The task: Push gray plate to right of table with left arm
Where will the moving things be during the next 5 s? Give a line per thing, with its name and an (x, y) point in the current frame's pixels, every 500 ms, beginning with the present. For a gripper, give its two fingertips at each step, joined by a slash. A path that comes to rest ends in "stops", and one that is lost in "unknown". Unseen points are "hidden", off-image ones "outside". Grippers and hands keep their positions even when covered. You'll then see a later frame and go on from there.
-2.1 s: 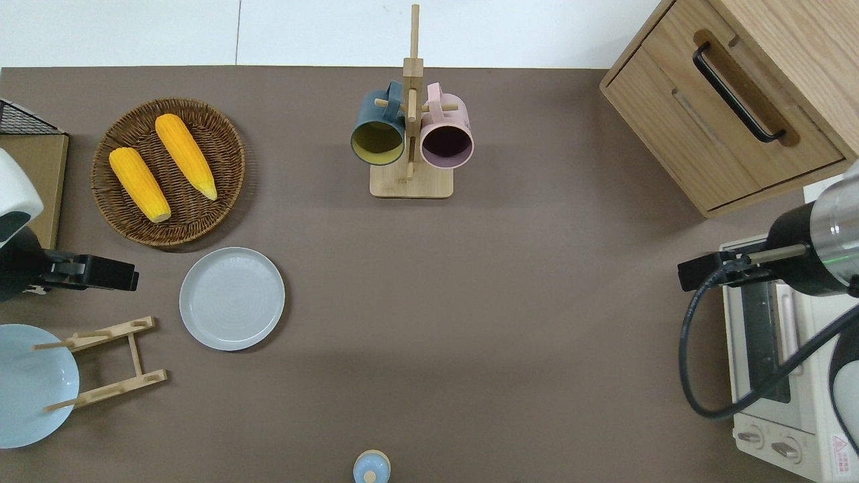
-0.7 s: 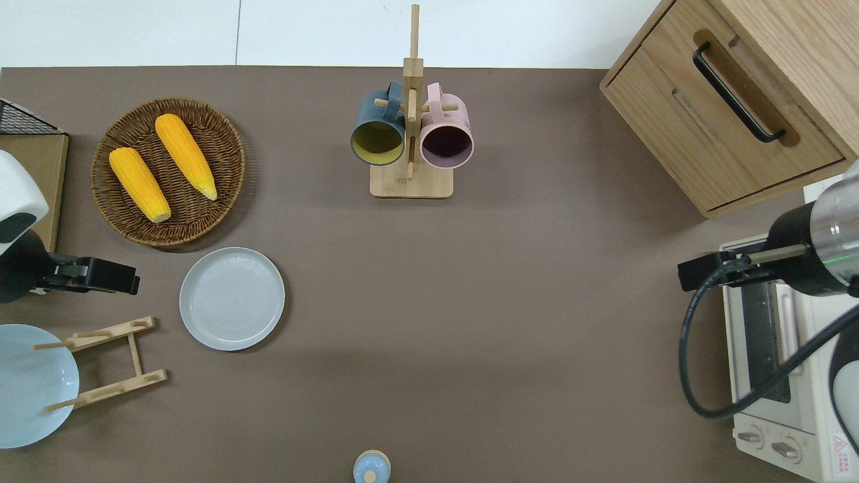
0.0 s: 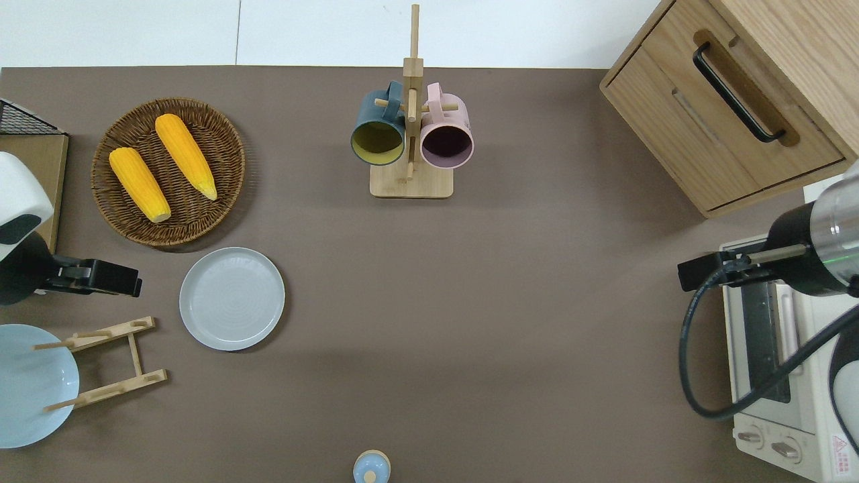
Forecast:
robot's left gripper: (137, 289)/(66, 285) (136, 291)/(65, 287) (134, 293)/(63, 290) (140, 298)/(73, 297) (158, 292)/(95, 292) (172, 294)/(114, 294) (178, 298)/(123, 300) (188, 302)/(136, 304) (188, 308)/(138, 310) (196, 311)/(148, 312) (204, 310)/(158, 311)

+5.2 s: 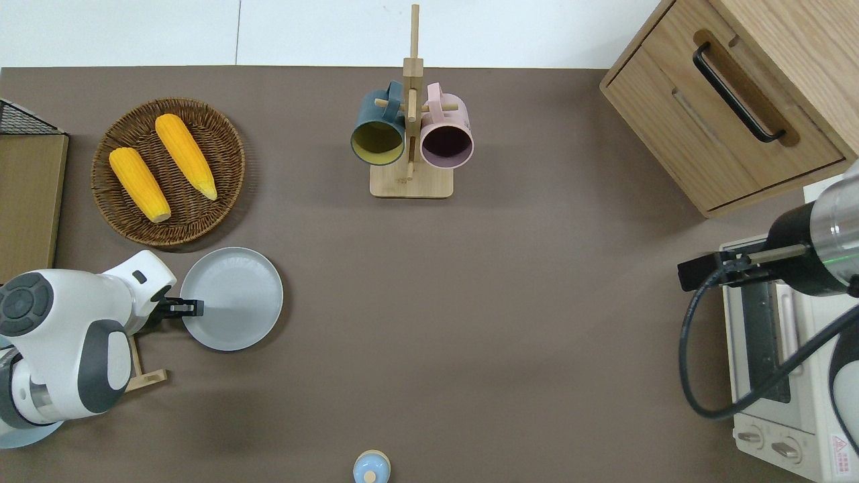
gray plate: (231, 299) (230, 302) (234, 303) (270, 302) (307, 301) (340, 301) (391, 305) (439, 312) (454, 315) (474, 317) (474, 317)
robot's left gripper: (203, 310)/(163, 310) (193, 308)/(182, 308) (190, 306)/(185, 306) (226, 304)/(224, 304) (267, 306)/(265, 306) (305, 309)/(304, 310) (359, 319)/(357, 320) (400, 329)/(398, 330) (427, 333)/(425, 334) (440, 332)/(417, 341) (441, 317)/(395, 336)

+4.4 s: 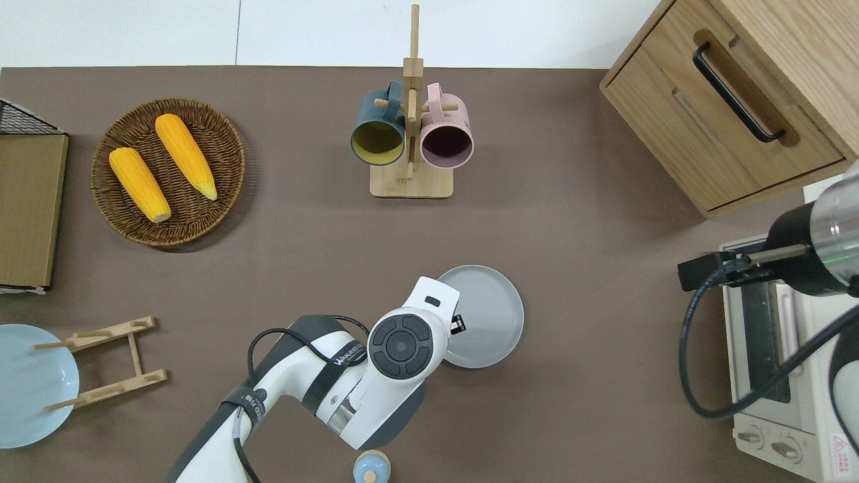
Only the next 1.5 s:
robot's left gripper: (437, 333)/(421, 339) (443, 323)/(398, 341) (412, 275)/(362, 293) (333, 248)/(271, 259)

